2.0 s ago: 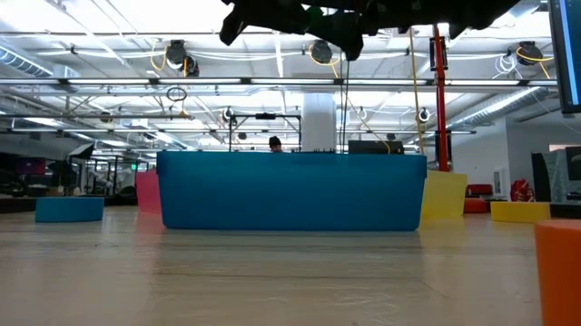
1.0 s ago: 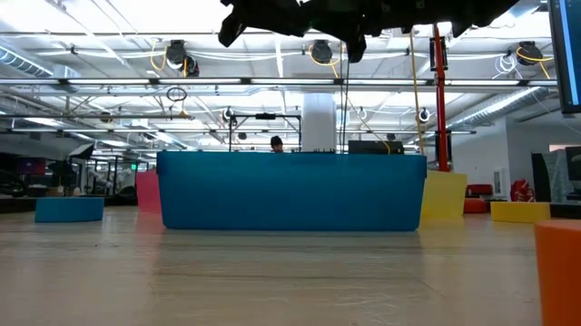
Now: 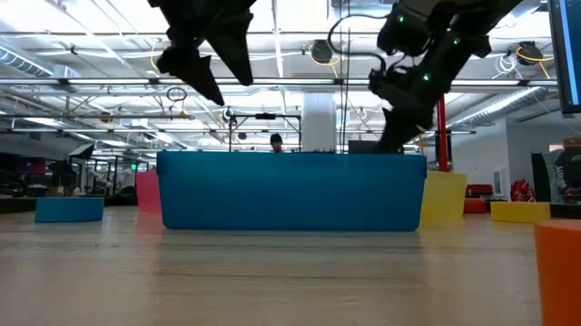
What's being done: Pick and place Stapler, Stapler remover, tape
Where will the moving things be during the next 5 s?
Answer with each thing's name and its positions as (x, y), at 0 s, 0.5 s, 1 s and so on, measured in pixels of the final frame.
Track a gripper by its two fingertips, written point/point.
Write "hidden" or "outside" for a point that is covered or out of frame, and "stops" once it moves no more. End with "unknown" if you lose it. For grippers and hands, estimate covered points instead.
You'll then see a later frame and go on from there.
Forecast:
robot's left gripper: (225, 104)/(252, 86) (220, 103)/(248, 83) (219, 104)/(246, 83) (206, 107)/(231, 85) (47, 93)/(45, 50) outside outside outside outside outside outside
robot's right gripper: (379, 156)/(381, 157) (399, 198)/(400, 197) (387, 193)/(390, 192) (375, 165)/(382, 167) (377, 87)/(379, 102) (383, 63)/(383, 80) stops

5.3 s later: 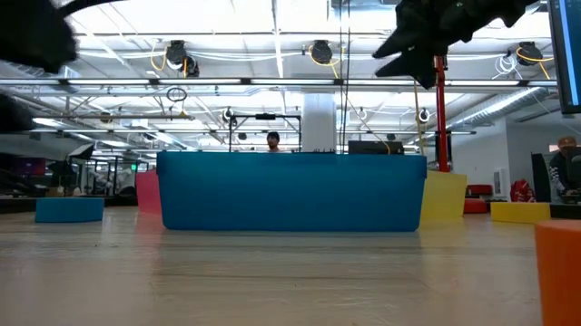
small green stapler: hidden (232, 12) (280, 5) (294, 6) (296, 8) (297, 11) (298, 14) (342, 75) (387, 136) hidden hidden
robot's left gripper: outside (204, 29)/(205, 18) (293, 10)/(295, 1) (300, 11)/(302, 3) (301, 12)/(303, 4) (301, 13)/(304, 6) (299, 22)/(304, 8) (276, 63)/(293, 28) (251, 91)/(268, 65) stops
robot's right gripper: (375, 58)/(377, 75) outside/(358, 16) outside/(329, 19) outside/(302, 20) outside/(293, 35) (297, 4)/(295, 24) (297, 8)/(296, 16) (298, 38)/(298, 44) (369, 124)/(371, 126) (406, 176)/(407, 176) (411, 189)/(411, 189)

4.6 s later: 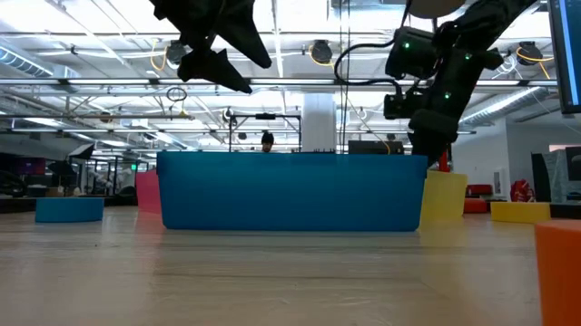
yellow tape roll: (520, 212) (520, 212) (520, 212) (520, 212) (520, 212) (520, 212) (489, 159) (438, 70) (388, 14) (336, 7) (305, 3)
robot's left gripper: (253, 90)/(271, 66) (252, 90)/(271, 67) (250, 92)/(268, 70) (241, 97)/(258, 75) (242, 97)/(259, 75) (241, 97)/(259, 75) (243, 96)/(260, 72) (279, 50)/(291, 4) (304, 2)/outside outside outside
robot's right gripper: (409, 182)/(409, 182) (411, 189)/(411, 189) (412, 174)/(413, 175) (472, 149)/(479, 157) (515, 175)/(529, 179) (520, 212)/(540, 215) (548, 223)/(551, 224) (415, 73)/(415, 78) (380, 44)/(380, 49) (318, 18)/(318, 23) (291, 17)/(291, 23)

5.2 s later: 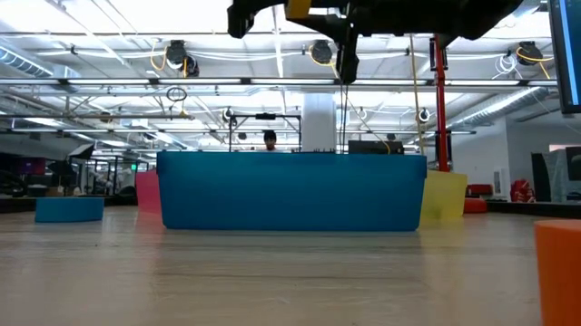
yellow tape roll: (298, 2) (283, 16) (223, 77) hidden hidden hidden hidden hidden hidden hidden hidden
robot's left gripper: outside outside (236, 76)/(239, 73) (201, 157)/(204, 157) (184, 203)/(188, 204) (183, 202)/(195, 204) (154, 143)/(163, 139) (97, 142)/(100, 142) (71, 185)/(78, 189) (75, 192)/(83, 195) (79, 191)/(87, 195)
robot's right gripper: (288, 9)/(288, 15) (293, 3)/(291, 21) (315, 8)/(312, 36) outside/(304, 12) stops

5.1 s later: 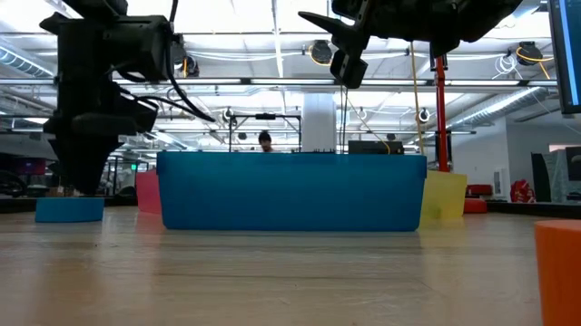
blue tape roll: (70, 209) (70, 208) (70, 210) (64, 211) (67, 206) (151, 175) hidden hidden hidden hidden hidden
robot's left gripper: (80, 192)/(88, 196) (70, 201)/(83, 207) (71, 189)/(87, 190) (48, 216)/(56, 223) (47, 212)/(48, 213) (197, 108)/(199, 106) (214, 169)/(217, 169) (221, 190)/(224, 191) (218, 188)/(230, 189) (217, 119)/(231, 111) (173, 76)/(183, 57)
robot's right gripper: outside/(304, 10) outside/(304, 10) outside/(303, 9) outside/(301, 12) outside/(301, 12) outside/(299, 14) outside/(300, 15) outside/(298, 16) outside/(298, 16) outside/(297, 8) outside

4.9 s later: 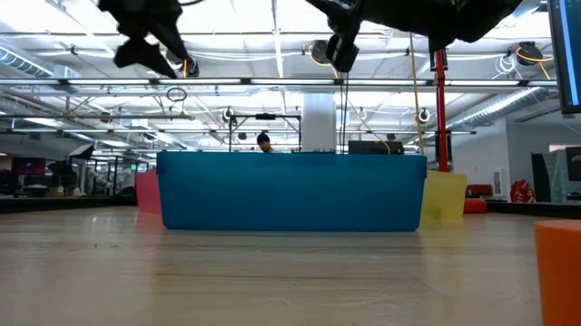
robot's left gripper: (179, 79)/(190, 62) (158, 77)/(163, 49) (146, 88)/(150, 60) (147, 88)/(152, 60) (147, 87)/(152, 60) (147, 87)/(152, 60) (147, 88)/(152, 59) (189, 35)/outside outside outside (281, 3)/outside
robot's right gripper: outside outside outside outside outside outside outside (507, 65)/(510, 72) (336, 2)/(337, 8) (309, 20)/(310, 25) (300, 17)/(300, 22)

